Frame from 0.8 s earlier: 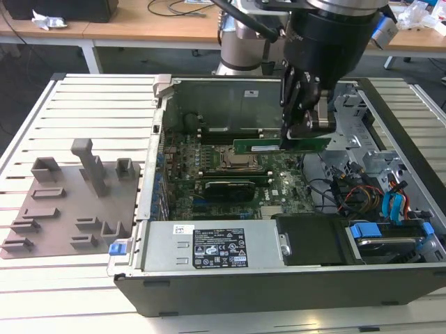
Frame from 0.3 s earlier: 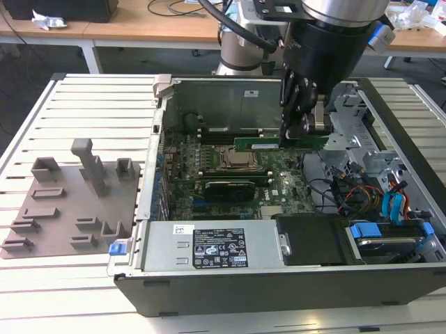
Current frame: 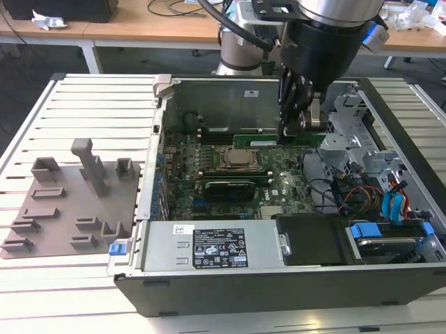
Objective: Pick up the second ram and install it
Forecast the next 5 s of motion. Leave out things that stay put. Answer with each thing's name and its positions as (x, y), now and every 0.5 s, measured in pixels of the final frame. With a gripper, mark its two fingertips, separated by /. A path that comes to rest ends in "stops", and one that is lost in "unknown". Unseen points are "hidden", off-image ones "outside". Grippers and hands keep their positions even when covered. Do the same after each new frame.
green RAM stick: (279, 141) (273, 131) (268, 129) (266, 128) (266, 128) (264, 133) (261, 140) (259, 146) (256, 152) (253, 158) (250, 163)
black robot gripper: (286, 142)/(282, 137) (279, 131)/(276, 127) (273, 129)/(271, 125) (271, 128)/(269, 124) (271, 128)/(269, 124) (270, 134)/(267, 129) (268, 140)/(265, 136) (265, 146)/(262, 142) (261, 152)/(259, 148) (258, 158)/(257, 154) (255, 163)/(254, 159)

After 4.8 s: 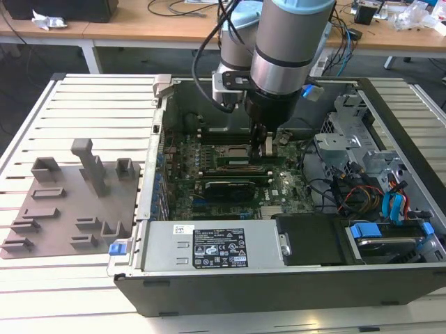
green RAM stick: (251, 162) (248, 164) (245, 165) (241, 167) (238, 169) (237, 169) stops
black robot gripper: (256, 162)/(255, 158) (253, 164)/(252, 160) (249, 165)/(248, 161) (246, 167)/(245, 163) (243, 169)/(242, 165) stops

